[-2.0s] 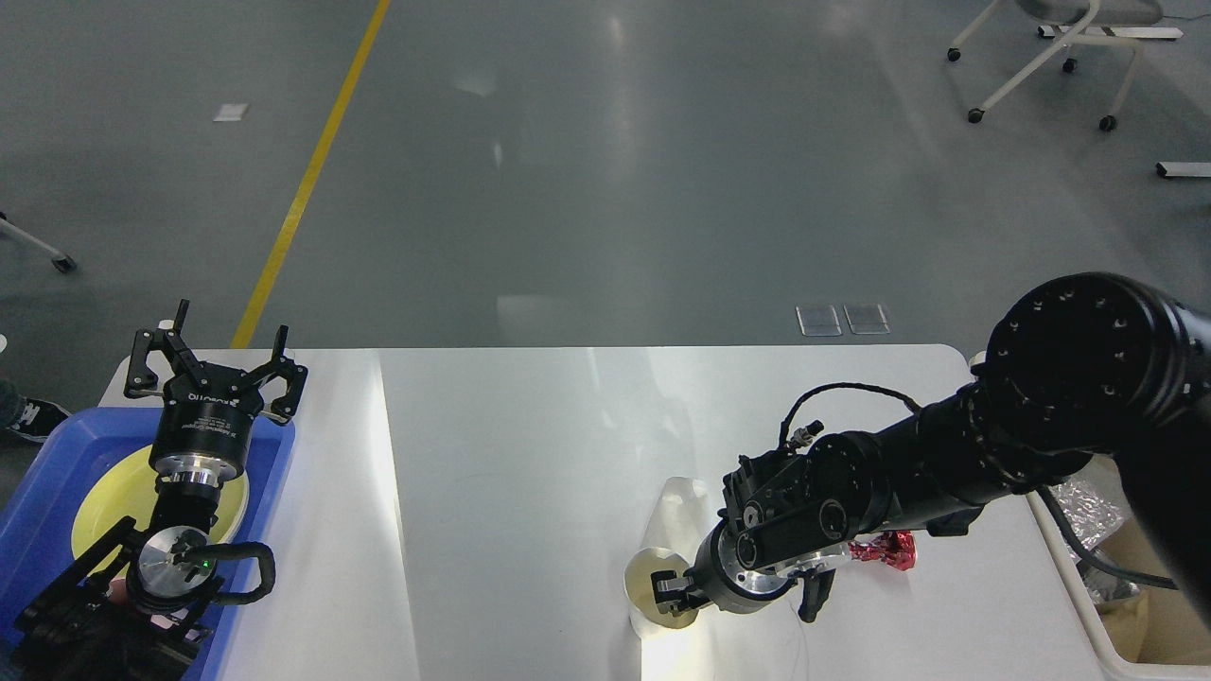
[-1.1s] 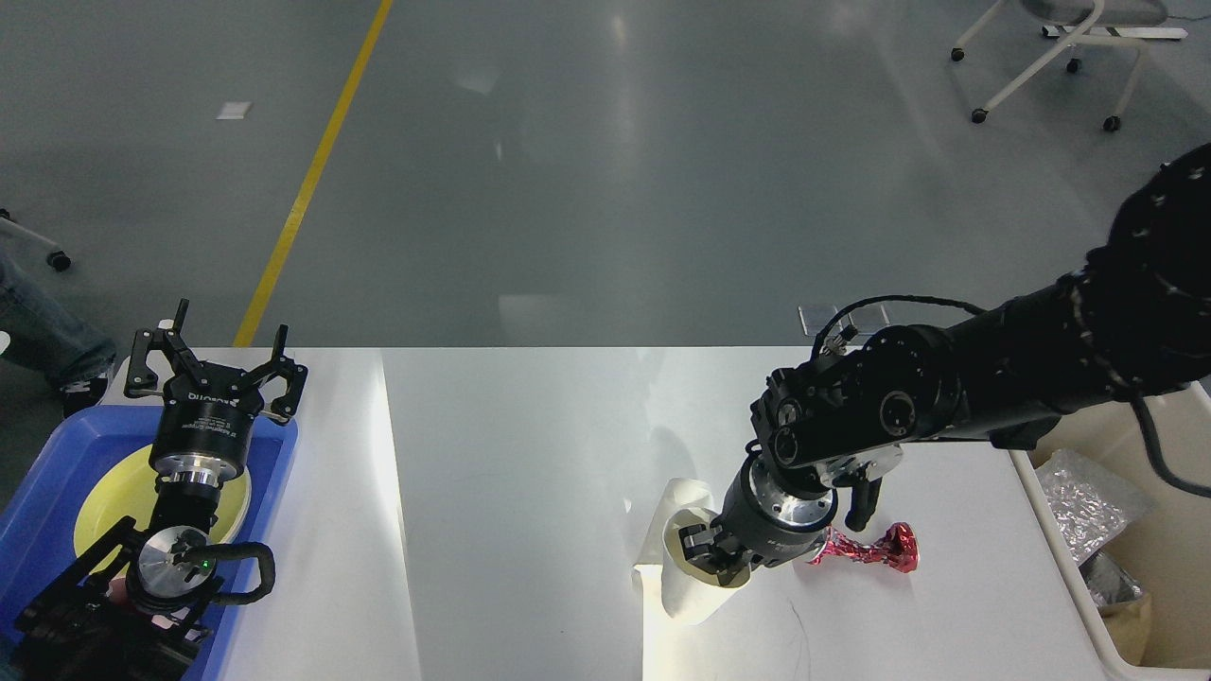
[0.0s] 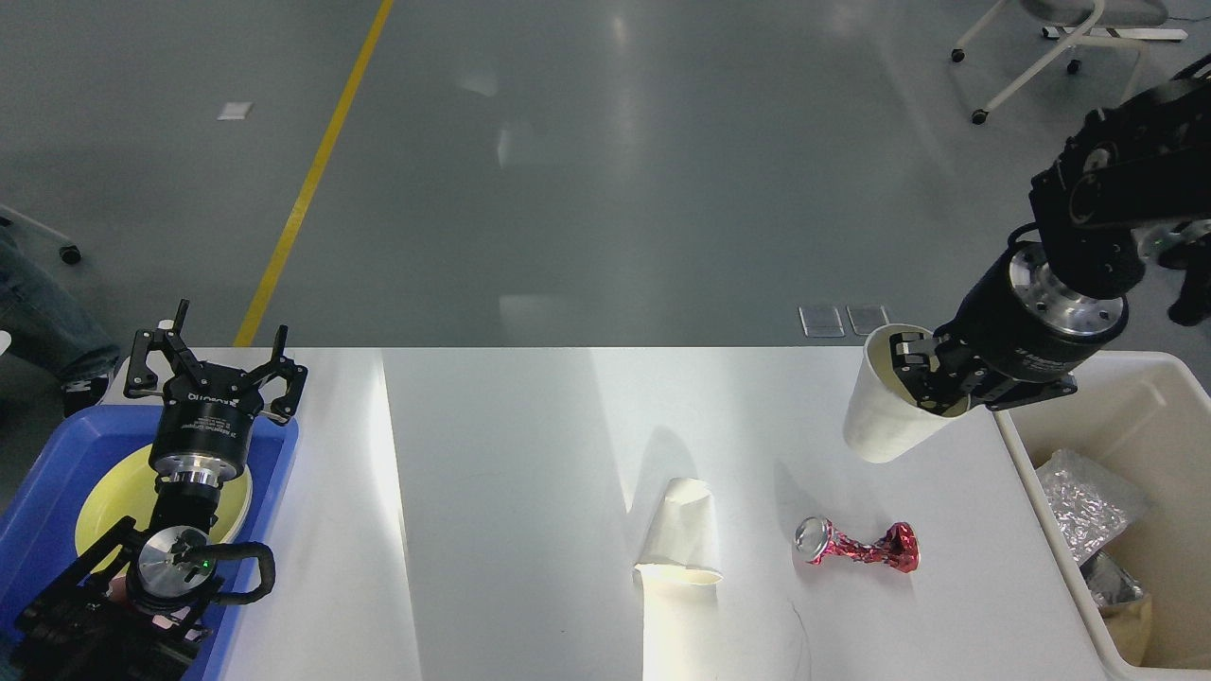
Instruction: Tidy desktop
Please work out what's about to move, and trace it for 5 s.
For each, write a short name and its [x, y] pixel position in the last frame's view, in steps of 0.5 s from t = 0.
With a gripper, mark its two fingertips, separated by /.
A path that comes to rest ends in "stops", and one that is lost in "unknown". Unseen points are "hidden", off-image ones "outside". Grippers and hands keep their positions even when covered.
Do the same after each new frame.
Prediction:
white paper cup: [897, 395] [1074, 395] [1121, 455] [1123, 513] [1121, 561] [1111, 567] hidden hidden hidden hidden hidden
robot's right gripper: [914, 420]/[914, 420] [1118, 423]/[1118, 423] [1168, 495]/[1168, 495] [1145, 550]/[1145, 550] [1150, 574]/[1151, 574] [1135, 532]/[1207, 593] [1113, 475]/[1189, 526] [1033, 393]/[1124, 416] [918, 405]/[1020, 399] [837, 415]/[944, 411] [753, 444]/[846, 439]

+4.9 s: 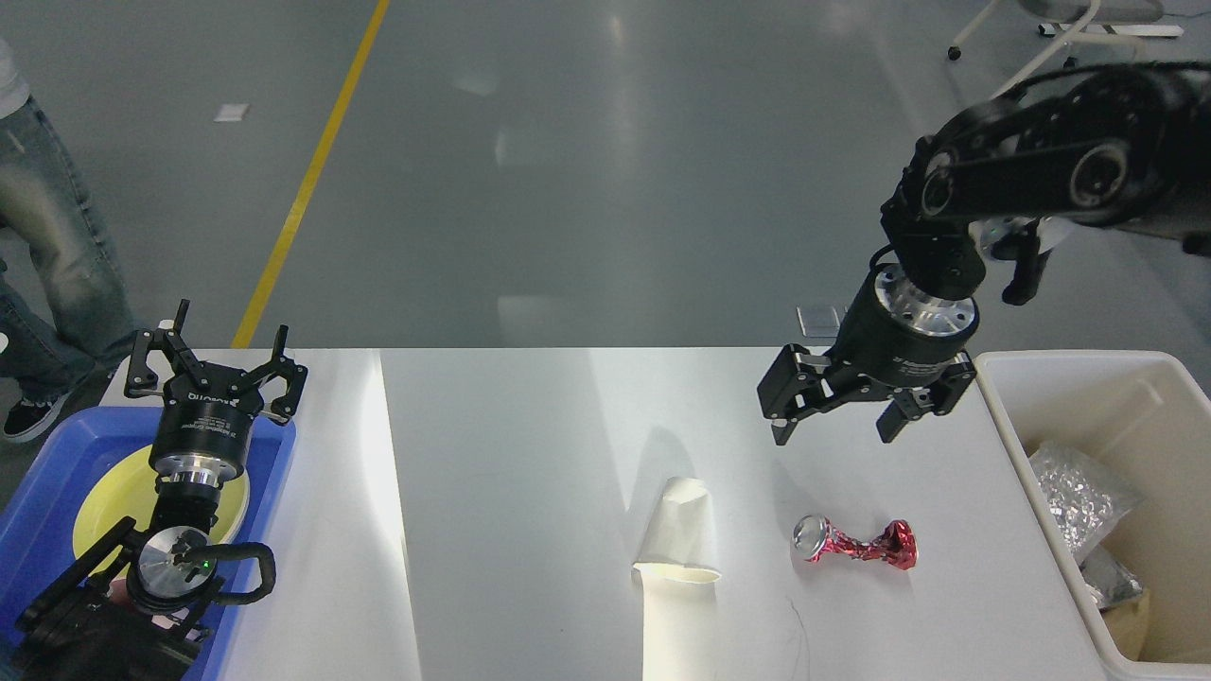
squashed white paper cup: [679, 532] [679, 532] [679, 532] [679, 532] [675, 535] [684, 537] [739, 523] [866, 474] [961, 456] [1154, 464] [1173, 564]
robot's right gripper: [791, 438]/[888, 434] [653, 485]/[731, 490] [645, 501]/[717, 512] [649, 513]/[719, 527] [673, 526]/[673, 526] [687, 527]/[687, 527] [725, 508]/[725, 508] [841, 455]/[841, 455] [931, 429]/[931, 429] [1176, 438]/[1176, 438] outside

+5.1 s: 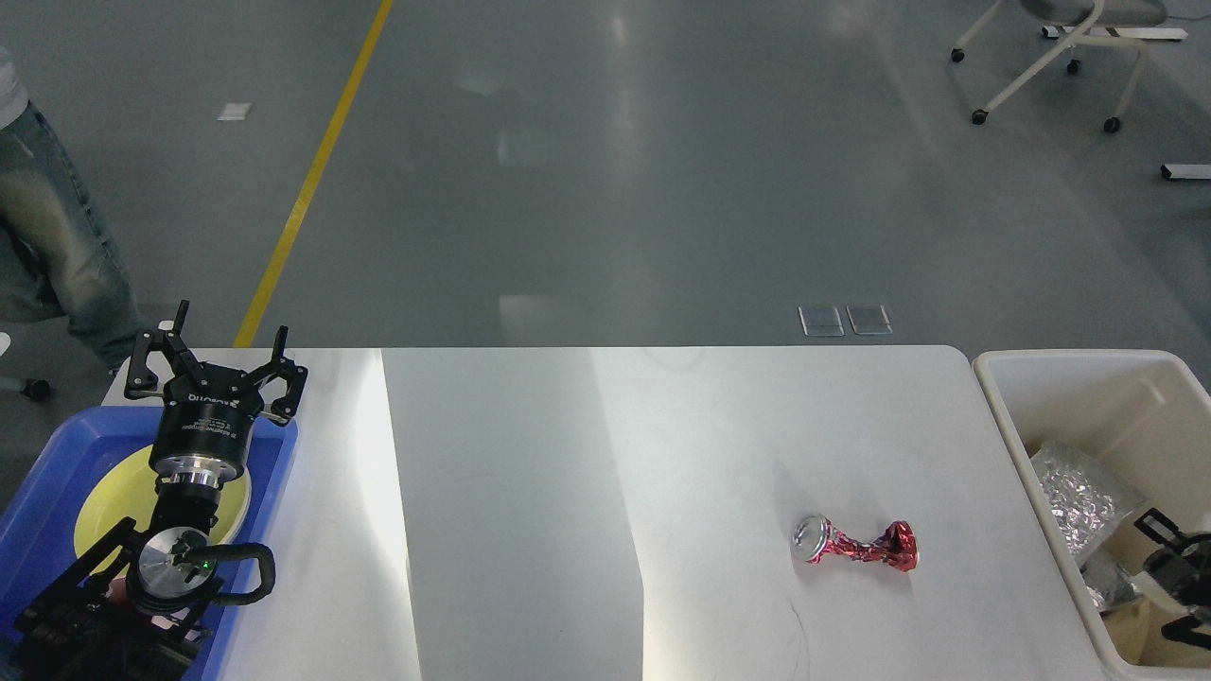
robot's right gripper: [1198, 558]/[1198, 558] [1155, 551]/outside [1171, 545]/outside [1151, 458]/outside [1012, 368]/[1113, 382] [933, 400]/[1052, 395] [910, 412]/[1029, 416] [895, 379]/[986, 443] [916, 421]/[954, 506] [883, 493]/[899, 572] [862, 517]/[871, 590]

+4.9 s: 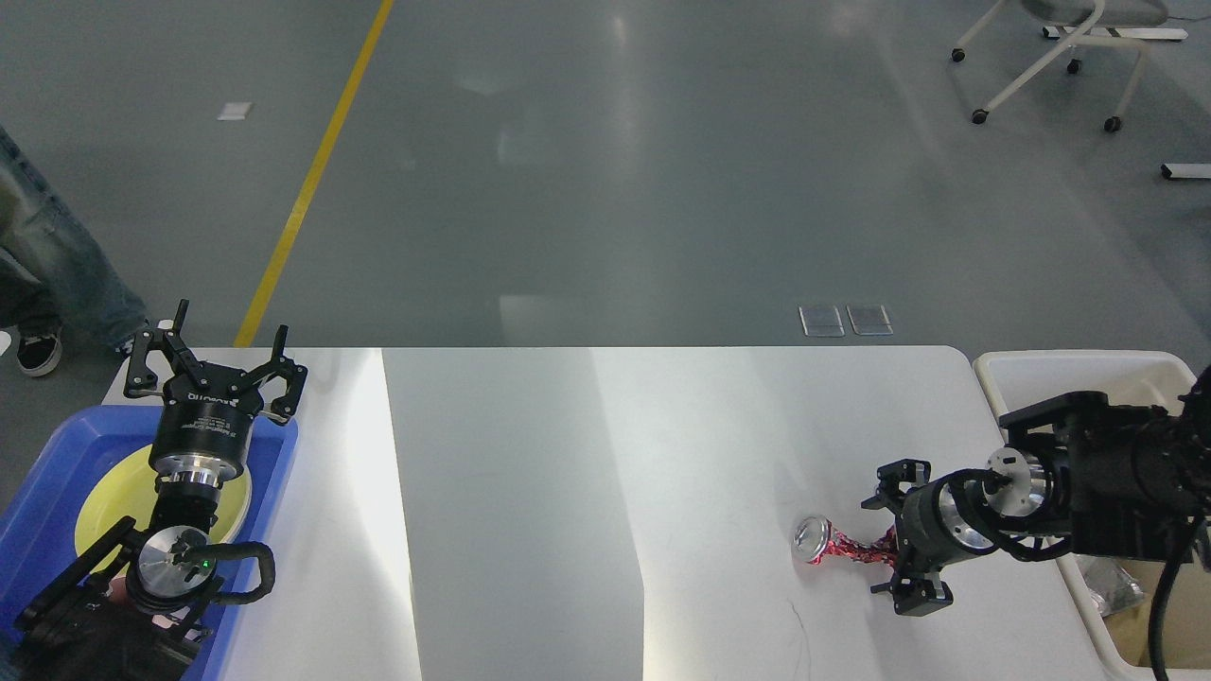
crushed red can: [855, 545] [855, 545] [853, 543] [881, 534] [939, 524] [996, 493] [1082, 481] [1169, 537] [1188, 559] [1184, 557] hidden
robot's right gripper: [865, 513]/[875, 590] [864, 545]/[866, 566] [861, 555]/[861, 555] [874, 533]/[874, 533] [950, 518]/[950, 518] [954, 456]/[954, 456] [1093, 438]/[1093, 438] outside outside [1195, 568]/[1198, 570] [1141, 552]/outside

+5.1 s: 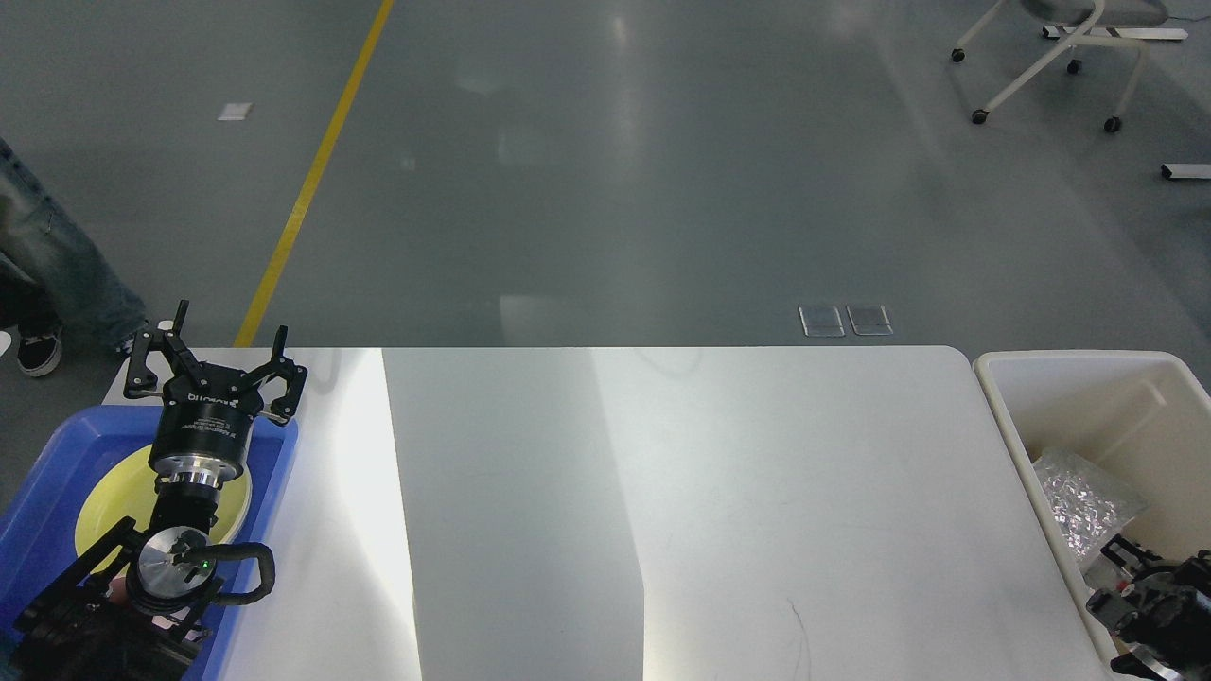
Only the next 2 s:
robot's right gripper: [1140, 552]/outside [1145, 439]/[1184, 510] [1113, 261]/[1067, 329] [1047, 223]/[970, 276] [1006, 312]/[933, 354]

